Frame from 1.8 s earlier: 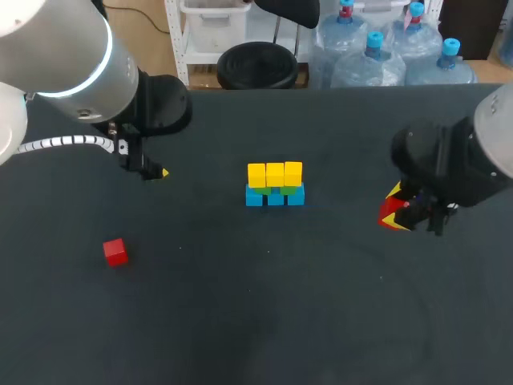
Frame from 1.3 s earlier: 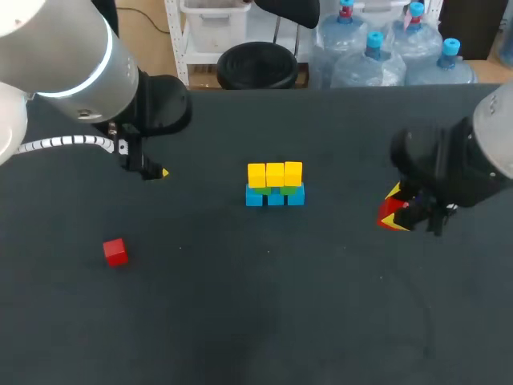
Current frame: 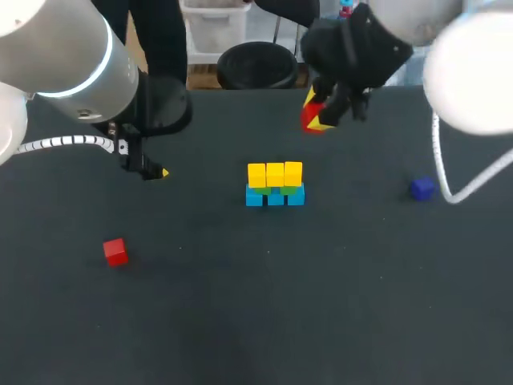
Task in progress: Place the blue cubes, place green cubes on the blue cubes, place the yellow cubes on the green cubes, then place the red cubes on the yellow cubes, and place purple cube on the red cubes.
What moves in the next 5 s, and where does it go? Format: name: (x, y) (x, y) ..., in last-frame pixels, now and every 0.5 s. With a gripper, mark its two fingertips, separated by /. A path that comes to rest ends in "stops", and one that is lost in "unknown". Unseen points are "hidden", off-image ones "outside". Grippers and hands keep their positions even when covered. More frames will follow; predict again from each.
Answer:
red cube: (314, 119) (298, 132) (293, 145) (293, 152) (290, 152) (288, 155) (286, 157) stops
robot's right gripper: (314, 126)/(311, 109) (298, 138)/(294, 123) (290, 151)/(285, 137) (292, 161)/(289, 149) (286, 156)/(282, 144) (285, 158)/(282, 146) (285, 163)/(282, 151) (285, 167)/(282, 156) stops

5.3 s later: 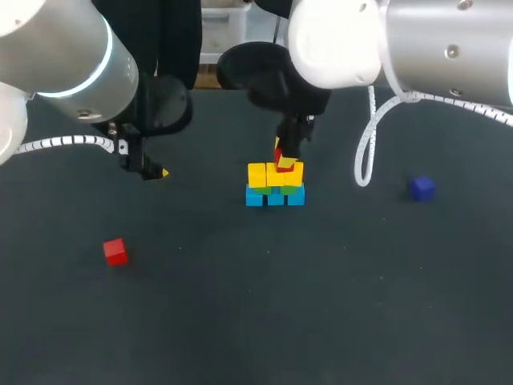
robot's left gripper: (161, 118)/(161, 170) (161, 118)/(161, 170) (161, 118)/(161, 170) (160, 118)/(161, 170) (161, 118)/(161, 170) (161, 118)/(161, 170) (161, 118)/(161, 170) (161, 118)/(161, 170) (161, 118)/(161, 170) (119, 130)/(122, 181) (121, 176)/(133, 223)
robot's right gripper: (283, 166)/(281, 155) (285, 173)/(279, 152) (286, 177)/(278, 147) (277, 163)/(270, 132) (289, 90)/(283, 50) (353, 130)/(356, 93) (355, 182)/(369, 143) (378, 183)/(401, 142) (379, 182)/(404, 140) stops

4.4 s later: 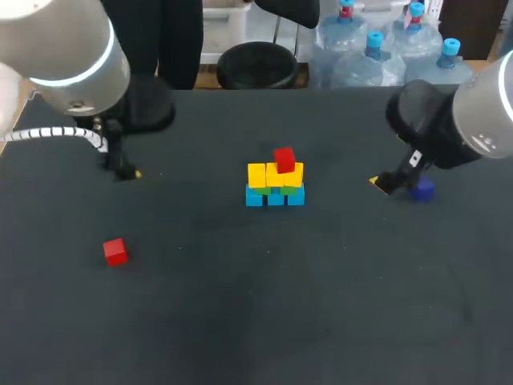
red cube: (115, 252) (115, 252) (115, 252) (115, 252) (115, 252) (115, 252) (116, 251) (118, 243) (129, 210) (155, 176) (186, 159)
robot's left gripper: (129, 121)/(131, 172) (123, 171)/(134, 217) (105, 191)/(118, 238) (95, 218)/(105, 263) (102, 222)/(110, 266) (106, 221)/(113, 264) (111, 229)/(116, 261) (112, 237)/(114, 251) (128, 201)/(128, 216) (147, 164)/(143, 179) (189, 145)/(186, 160)

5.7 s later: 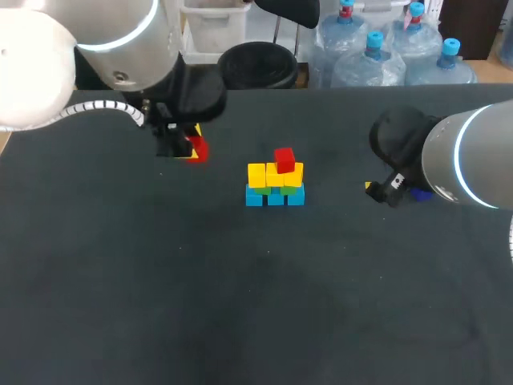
red cube: (196, 149) (210, 153) (242, 144) (254, 145) (256, 155) (259, 154) (262, 156) (265, 158) stops
robot's left gripper: (195, 138)/(193, 153) (210, 142)/(206, 157) (243, 133)/(238, 147) (257, 135)/(252, 148) (257, 146)/(254, 158) (262, 143)/(259, 155) (263, 146)/(261, 158) (265, 149)/(263, 160) (267, 149)/(264, 160) (267, 150)/(265, 162) (269, 144)/(263, 171)

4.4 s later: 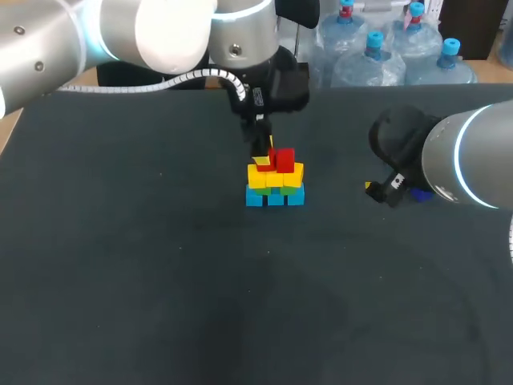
robot's left gripper: (267, 150)/(265, 161) (268, 146)/(264, 168) (269, 141)/(262, 174) (274, 136)/(266, 170) (234, 87)/(231, 125) (178, 106)/(190, 147) (205, 131)/(210, 182) (184, 142)/(196, 191) (183, 138)/(195, 187) stops
robot's right gripper: (374, 184)/(408, 140) (374, 184)/(408, 140) (374, 184)/(408, 140) (374, 184)/(408, 140) (374, 184)/(408, 140) (374, 184)/(408, 140) (374, 184)/(408, 140) (374, 184)/(408, 140) (374, 184)/(408, 140) (399, 159)/(437, 118) (400, 178)/(439, 148)

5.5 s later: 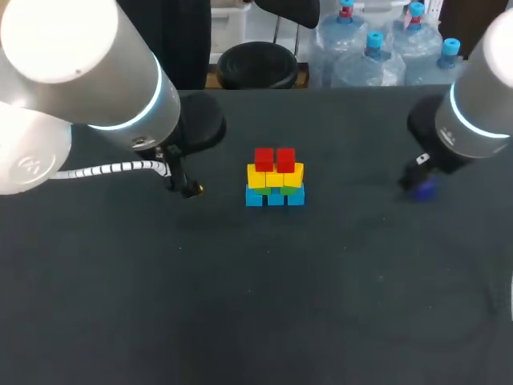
purple cube: (422, 188) (422, 188) (424, 188) (426, 189) (414, 168) (397, 132) (368, 118) (339, 104) (315, 105) (304, 122) (292, 133)
robot's right gripper: (411, 188)/(452, 163) (402, 191)/(443, 171) (407, 186)/(442, 172) (417, 185)/(431, 180) (404, 167)/(417, 160) (387, 123)/(399, 113) (365, 94)/(373, 79) (332, 90)/(336, 74) (304, 108)/(304, 92) (294, 125)/(291, 112) (280, 141)/(278, 128)

